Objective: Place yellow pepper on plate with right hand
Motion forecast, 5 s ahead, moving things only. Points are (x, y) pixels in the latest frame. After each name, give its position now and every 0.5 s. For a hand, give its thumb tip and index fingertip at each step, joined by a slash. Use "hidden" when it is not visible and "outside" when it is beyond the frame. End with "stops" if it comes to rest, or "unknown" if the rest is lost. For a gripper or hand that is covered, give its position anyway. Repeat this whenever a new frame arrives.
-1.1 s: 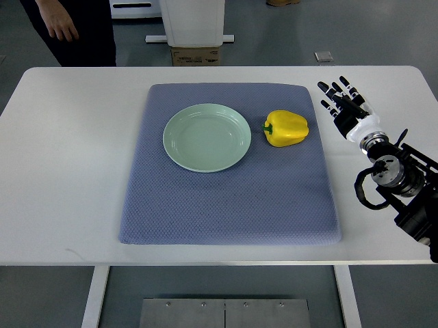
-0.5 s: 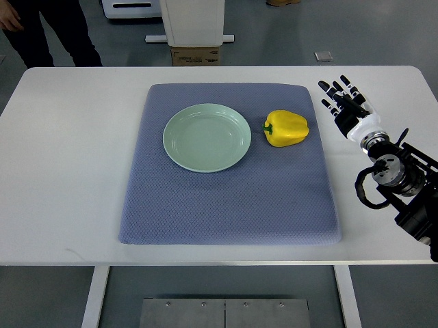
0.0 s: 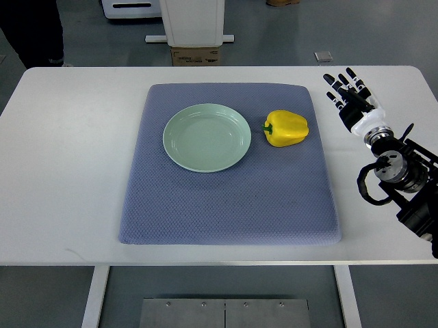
yellow bell pepper: (286, 128) (286, 128) (286, 128) (286, 128) (286, 128) (286, 128) (286, 128) (285, 128) (276, 121) (250, 112) (243, 121)
black and white robot hand: (339, 90)/(348, 68) (361, 84)/(378, 60) (344, 79)/(348, 36) (297, 94)/(286, 34) (280, 126)/(260, 69) (282, 143)/(257, 97) (283, 143)/(261, 107) (281, 143)/(264, 114) (272, 135)/(255, 106) (247, 127)/(229, 97) (239, 135)/(223, 105)

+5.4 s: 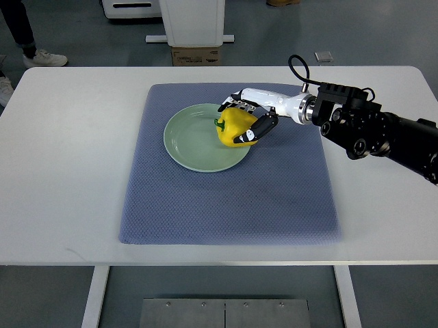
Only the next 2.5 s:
yellow bell pepper: (237, 127) (215, 134) (220, 143) stops
black and white robot hand: (234, 141)/(218, 111) (212, 148)/(196, 117) (217, 156)/(197, 119) (204, 125)/(193, 62) (205, 85)/(217, 30) (228, 69)/(247, 42)

